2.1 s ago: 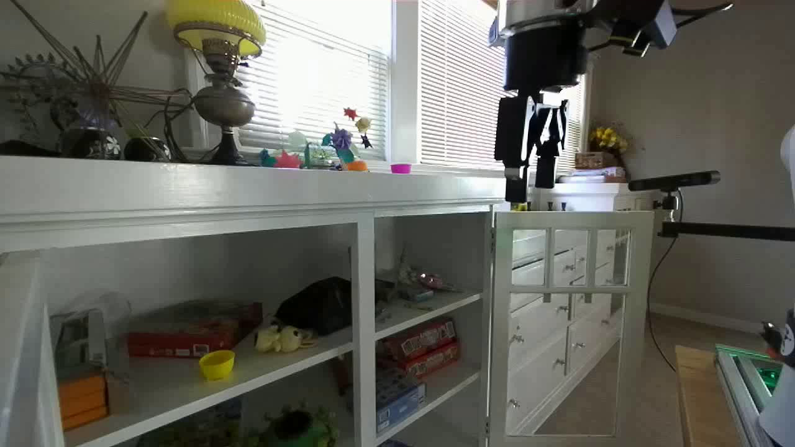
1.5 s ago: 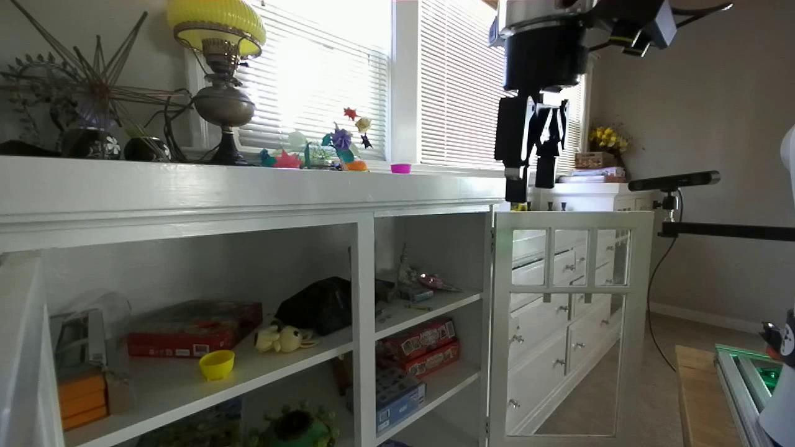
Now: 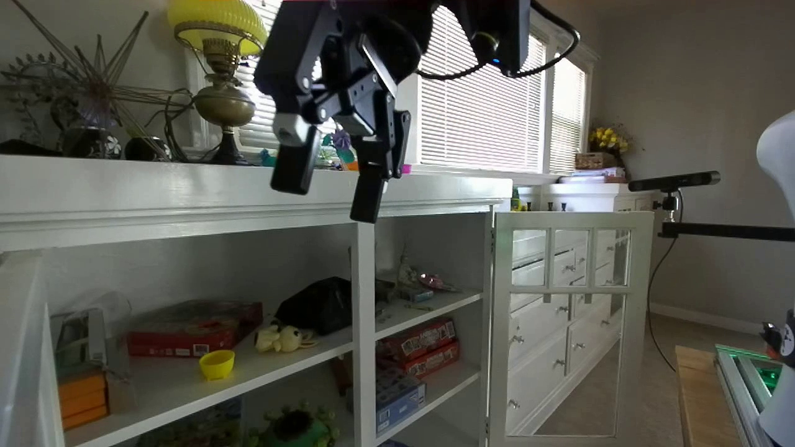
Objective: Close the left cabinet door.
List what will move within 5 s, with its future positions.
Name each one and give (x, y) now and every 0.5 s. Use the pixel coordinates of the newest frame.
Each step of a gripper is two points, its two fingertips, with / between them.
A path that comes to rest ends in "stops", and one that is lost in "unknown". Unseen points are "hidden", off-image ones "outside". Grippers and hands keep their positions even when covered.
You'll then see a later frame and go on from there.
white glass-paned cabinet door: (25, 358) (25, 358) (25, 358) (25, 358) (25, 358) (25, 358) (31, 360) (65, 370) (129, 377) (186, 375) (213, 365)
gripper: (358, 219)/(288, 192) (289, 243)/(120, 204) (238, 276)/outside (195, 310)/outside (195, 353)/outside (206, 392)/outside (237, 355)/outside (259, 334)/outside (290, 311)/(125, 397) (339, 284)/(221, 348) (387, 261)/(301, 308)

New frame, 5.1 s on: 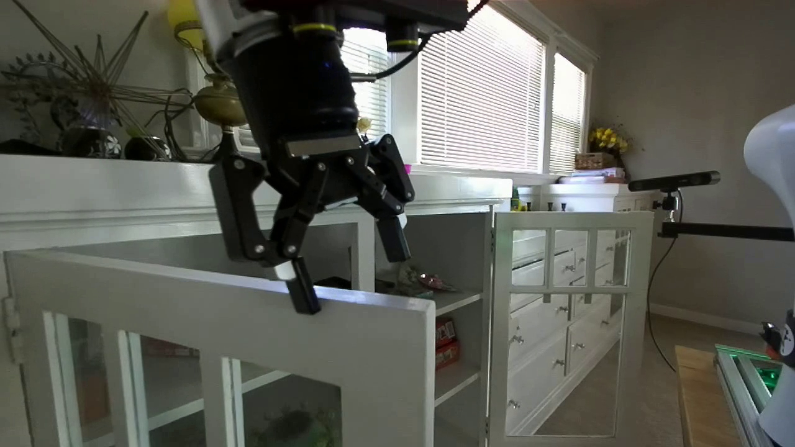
white glass-paned cabinet door: (216, 364) (229, 357) (230, 354) stops
gripper: (393, 259)/(310, 305) (435, 264)/(371, 306) (463, 260)/(406, 299) (474, 237)/(418, 267) (490, 225)/(437, 250) (495, 238)/(443, 259) (499, 235)/(446, 255) (504, 205)/(446, 215) (463, 237)/(402, 246) (434, 281)/(373, 294) (433, 278)/(379, 293)

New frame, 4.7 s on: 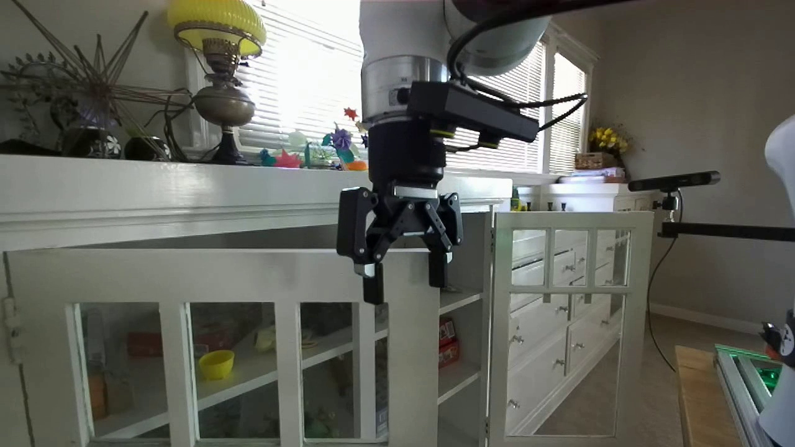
white glass-paned cabinet door: (229, 350) (226, 349) (225, 348) (226, 348) (227, 349) (227, 349) (226, 348) (223, 347) (220, 346) (214, 345) (209, 344)
gripper: (434, 285)/(374, 299) (433, 273)/(381, 289) (435, 265)/(385, 279) (433, 264)/(380, 276) (452, 238)/(394, 250) (423, 253)/(359, 262) (411, 290)/(350, 307) (411, 285)/(358, 304) (406, 275)/(356, 292) (386, 264)/(339, 279) (372, 259)/(330, 275)

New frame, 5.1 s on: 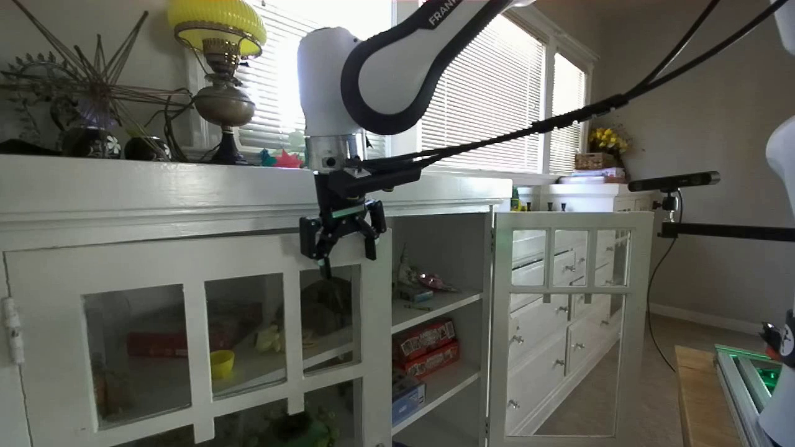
white glass-paned cabinet door: (207, 344) (203, 344) (200, 343) (196, 343) stops
gripper: (370, 258)/(329, 275) (364, 252)/(332, 267) (347, 252)/(336, 257) (342, 247)/(342, 247) (343, 240)/(342, 240) (344, 235)/(344, 236) (347, 246)/(347, 247) (353, 242)/(353, 243) (352, 238)/(352, 239) (342, 250)/(342, 250) (347, 281)/(347, 281)

